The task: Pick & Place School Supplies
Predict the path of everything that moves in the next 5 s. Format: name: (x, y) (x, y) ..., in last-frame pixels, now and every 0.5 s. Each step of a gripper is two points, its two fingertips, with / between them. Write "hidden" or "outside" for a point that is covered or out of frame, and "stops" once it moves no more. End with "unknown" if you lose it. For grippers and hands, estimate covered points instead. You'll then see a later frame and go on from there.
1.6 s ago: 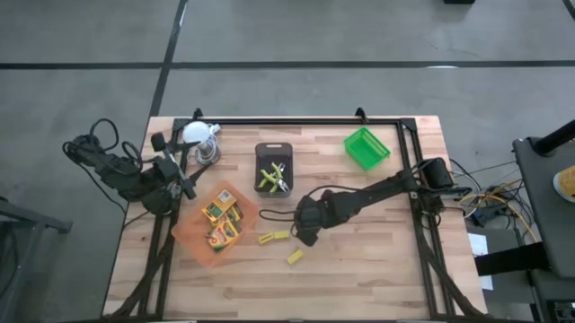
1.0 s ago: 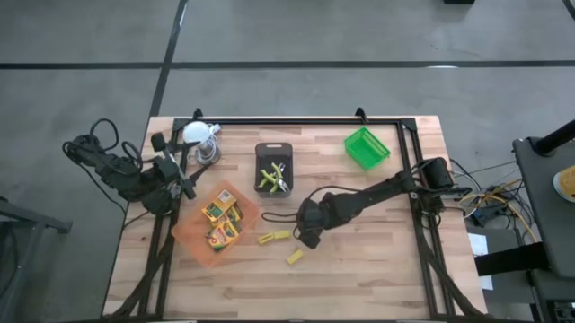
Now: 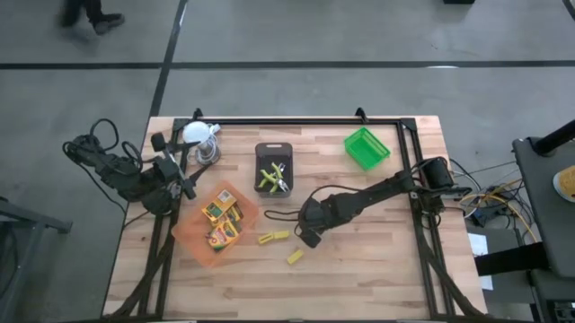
small yellow stapler: hidden hidden (357, 152) (373, 137) hidden hidden hidden hidden (362, 153) hidden hidden
robot's right gripper: (314, 225)/(315, 224) (317, 195)/(319, 193) (353, 157)/(355, 156) (370, 140)/(372, 140) (369, 143)/(371, 143) (364, 153)/(366, 154) (361, 158)/(363, 159) (360, 156)/(364, 157) (357, 143)/(362, 143) (351, 129)/(356, 127) (335, 155)/(338, 149)

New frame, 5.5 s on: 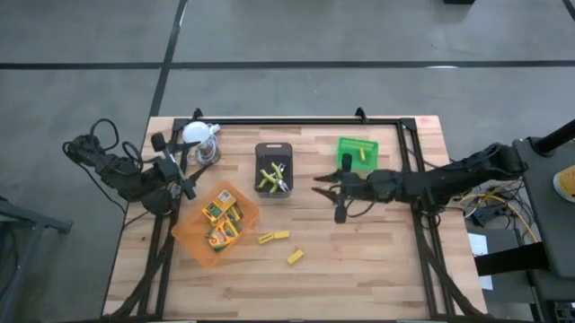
robot's right gripper: (312, 188)/(314, 180) (299, 207)/(300, 198) (286, 217)/(287, 206) (287, 227)/(287, 216) (287, 231)/(286, 220) (284, 232)/(283, 221) (276, 239)/(275, 228) (280, 236)/(280, 225) (281, 239)/(280, 228) stops

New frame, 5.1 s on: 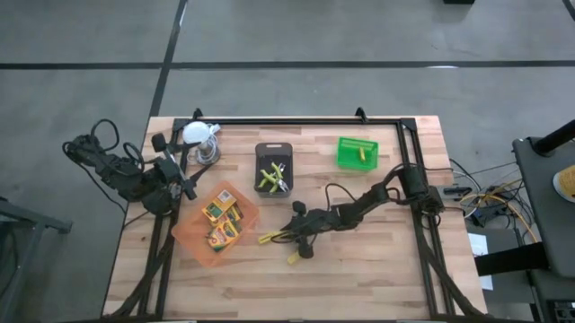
small yellow stapler: (279, 234) (279, 222) (299, 179) (341, 152) (354, 144) hidden hidden hidden hidden hidden (350, 159)
robot's right gripper: (281, 236)/(281, 231) (277, 225)/(278, 220) (298, 183)/(301, 178) (338, 155)/(342, 151) (359, 141)/(364, 140) (352, 148)/(357, 147) (351, 153)/(356, 153) (351, 155)/(355, 155) (350, 155)/(356, 156) (351, 149)/(357, 149) (351, 132)/(357, 131)

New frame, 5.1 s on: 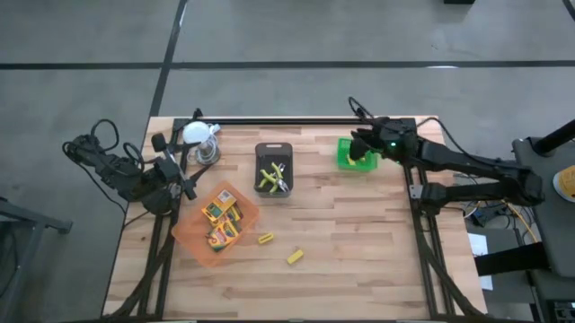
robot's right gripper: (351, 133)/(356, 131) (354, 166)/(354, 159) (356, 191)/(352, 183) (330, 217)/(327, 210) (313, 237)/(308, 227) (303, 252)/(295, 240) (302, 265)/(294, 253) (299, 264)/(292, 252) (299, 264)/(292, 252) (298, 263)/(291, 251) (296, 259)/(293, 253)

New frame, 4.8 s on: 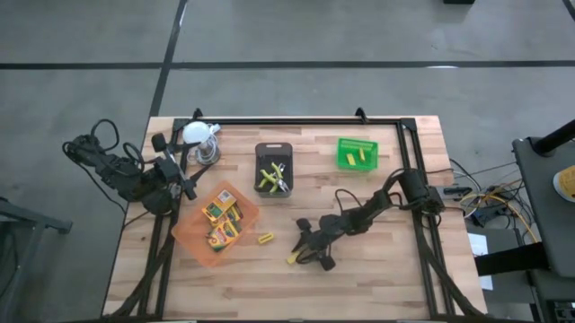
small yellow stapler: (295, 257) (294, 256) (299, 228) (303, 200) (320, 174) (352, 150) (366, 139) hidden hidden hidden (358, 159)
robot's right gripper: (297, 261)/(292, 252) (296, 258)/(294, 254) (296, 257)/(293, 252) (289, 222)/(289, 216) (321, 172)/(324, 166) (357, 146)/(362, 143) (359, 144)/(364, 143) (354, 153)/(359, 152) (353, 155)/(358, 155) (352, 154)/(358, 154) (344, 134)/(349, 132)

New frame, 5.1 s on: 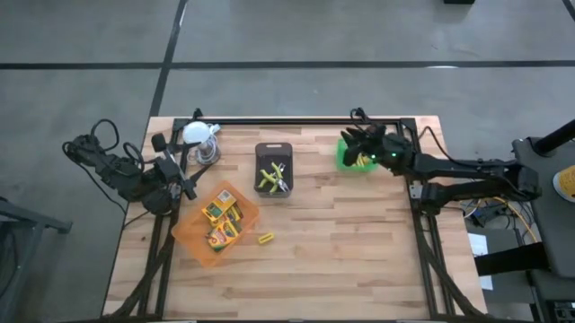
robot's left gripper: (209, 148)/(220, 168) (209, 148)/(220, 168) (209, 148)/(220, 168) (209, 148)/(219, 167) (216, 159)/(223, 180) (228, 167)/(238, 185) (230, 169)/(241, 186) (202, 185)/(215, 194) (188, 193)/(202, 203) (194, 197)/(206, 206) (199, 187)/(210, 196)
robot's right gripper: (341, 133)/(345, 130) (333, 150)/(334, 144) stops

